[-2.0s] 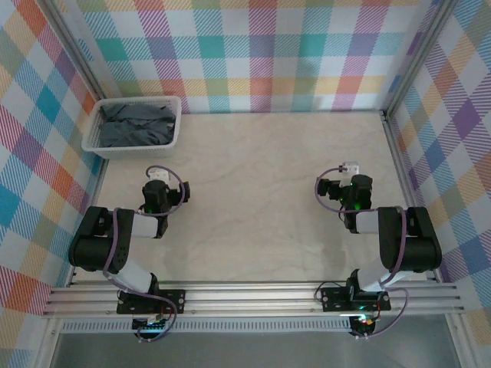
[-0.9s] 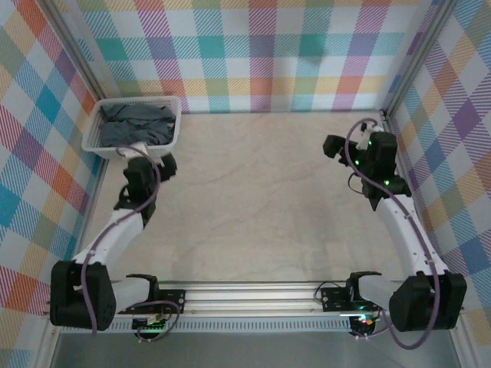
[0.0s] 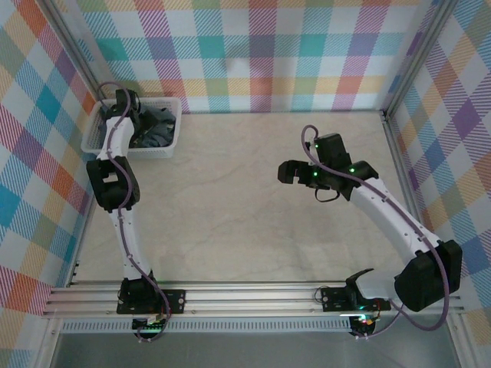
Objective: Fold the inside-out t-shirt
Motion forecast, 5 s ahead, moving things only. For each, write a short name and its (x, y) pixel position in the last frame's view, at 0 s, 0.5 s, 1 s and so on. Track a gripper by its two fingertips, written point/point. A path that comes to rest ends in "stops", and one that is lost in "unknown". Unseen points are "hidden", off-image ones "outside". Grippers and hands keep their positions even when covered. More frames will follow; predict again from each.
grey-blue t-shirt: (137, 127) (143, 126) (201, 88) (239, 187) (247, 206) (247, 206) (232, 163) (265, 151) (277, 149) (279, 147) (272, 160)
robot's left gripper: (135, 140)/(151, 125) (142, 114)/(142, 114) (172, 34)/(173, 34) (192, 161)/(202, 158) (185, 229)/(197, 223) (196, 230)/(201, 228) (166, 145)/(166, 145) (102, 103)/(102, 102) (145, 128)/(145, 128) (136, 133)/(136, 133) (87, 94)/(87, 94)
robot's right gripper: (281, 174)/(307, 177) (282, 163)/(308, 167) (290, 155)/(316, 162) (295, 170)/(322, 177) (249, 203)/(270, 204) (242, 198)/(248, 198) (289, 125)/(289, 125) (407, 74)/(407, 74) (355, 87)/(355, 87) (353, 92)/(353, 92) (462, 69)/(462, 69)

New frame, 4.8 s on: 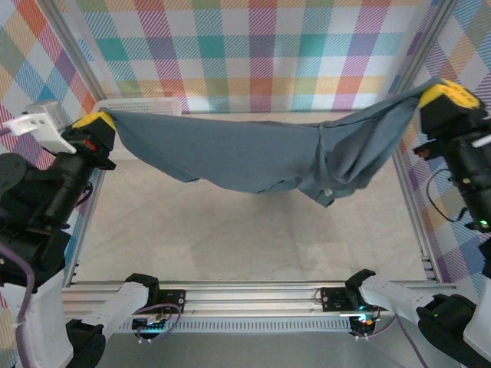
grey-blue t-shirt: (281, 146) (259, 180) (263, 203) (263, 212) (262, 212) (255, 193) (242, 162) (230, 130) (258, 168) (262, 177) (259, 174)
robot's left gripper: (107, 111)/(107, 111) (104, 91)/(105, 91) (151, 196)/(159, 192) (181, 165)/(195, 159) (241, 156)/(263, 152) (264, 142)/(273, 140) (236, 109)/(236, 109) (94, 53)/(94, 53) (153, 74)/(153, 74) (177, 118)/(196, 112) (219, 194)/(236, 214)
robot's right gripper: (431, 79)/(431, 79) (421, 38)/(421, 38) (275, 58)/(278, 57) (297, 112)/(323, 117) (327, 239)/(350, 260) (327, 246)/(328, 247) (353, 181)/(353, 182) (395, 129)/(395, 129) (354, 89)/(356, 90) (319, 131)/(341, 138) (302, 218)/(322, 230)

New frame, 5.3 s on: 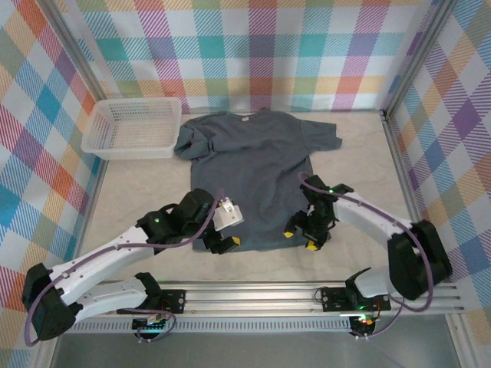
robot's left gripper: (227, 214)/(237, 239) (225, 219)/(234, 245) (231, 223)/(238, 250) (238, 227)/(244, 253) (237, 226)/(244, 253) (242, 220)/(253, 246) (247, 219)/(247, 220) (258, 203)/(258, 203) (259, 198)/(259, 198) (244, 201)/(259, 214) (247, 190)/(257, 196)
robot's right gripper: (289, 236)/(305, 246) (266, 240)/(274, 243) (271, 237)/(271, 237) (268, 239)/(277, 242) (273, 240)/(273, 240) (267, 224)/(267, 224) (269, 224)/(269, 224) (279, 216)/(293, 212) (267, 205)/(280, 192) (277, 191)/(278, 191) (276, 197)/(279, 195)

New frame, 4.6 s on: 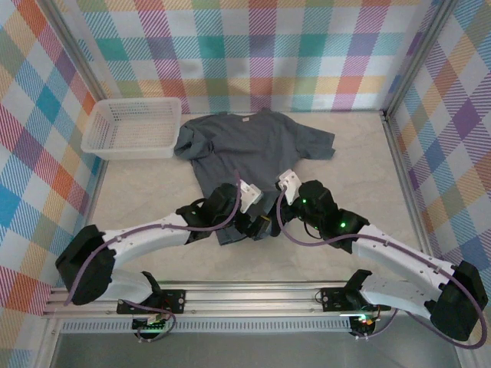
grey-blue t-shirt: (252, 164) (254, 165) (255, 166) (255, 166) (258, 163) (267, 170) (273, 174) (278, 174) (284, 169) (286, 165) (287, 171)
robot's left gripper: (246, 201)/(266, 219) (248, 185)/(248, 185) (255, 181)/(255, 181) (257, 176)/(258, 177) (271, 167)/(271, 167) (293, 149)/(293, 149) (311, 131)/(311, 131) (309, 124)/(310, 124) (325, 104)/(326, 104) (347, 119)/(347, 119) (352, 130)/(352, 130)
robot's right gripper: (275, 193)/(276, 192) (280, 197)/(287, 192) (319, 187)/(326, 185) (252, 212)/(252, 212) (281, 174)/(281, 174) (271, 179)/(271, 179) (256, 173)/(256, 173) (258, 168)/(258, 168) (266, 177)/(267, 177) (259, 167)/(265, 170) (252, 171)/(273, 181)

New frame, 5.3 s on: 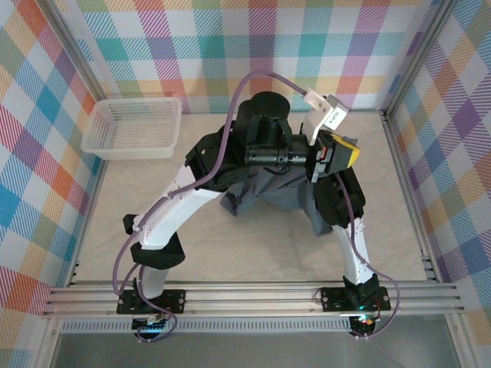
grey-blue t-shirt: (288, 179) (286, 183) (276, 171) (272, 177) (271, 185) (265, 179) (259, 194) (260, 197) stops
robot's left gripper: (358, 152)/(358, 152) (316, 122)/(316, 122) (213, 140)/(214, 140) (191, 160)/(210, 155) (242, 162)/(261, 163) (226, 154)/(227, 154) (232, 157)/(232, 156) (236, 161)/(236, 161) (234, 161)/(234, 161) (233, 160)/(234, 160) (231, 155)/(235, 154)
robot's right gripper: (251, 189)/(275, 193) (267, 200)/(267, 200) (273, 179)/(273, 179) (287, 145)/(287, 146) (275, 143)/(275, 143) (304, 141)/(304, 141) (302, 217)/(313, 223) (258, 189)/(269, 186) (246, 194)/(255, 189) (257, 195)/(258, 194) (253, 174)/(253, 174)

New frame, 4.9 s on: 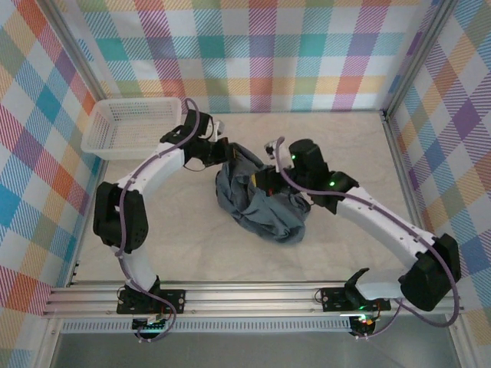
grey-blue t-shirt: (260, 198) (262, 200) (263, 199) (261, 191) (253, 172) (262, 173) (269, 193) (269, 197) (269, 200) (269, 202) (273, 206)
robot's left gripper: (232, 156)/(233, 156) (210, 169)/(214, 168) (234, 195)/(242, 192) (226, 123)/(226, 123) (222, 120)/(222, 119) (217, 113)/(217, 113) (204, 149)/(205, 149) (246, 148)/(246, 148) (258, 135)/(258, 135) (244, 136)/(247, 134) (226, 175)/(244, 178)
robot's right gripper: (253, 178)/(254, 178) (256, 174)/(256, 174) (257, 175)/(257, 175) (290, 159)/(290, 159) (301, 162)/(301, 162) (305, 110)/(305, 110) (276, 139)/(276, 139) (308, 159)/(319, 162) (250, 189)/(273, 187) (253, 173)/(254, 173) (270, 179)/(270, 179)

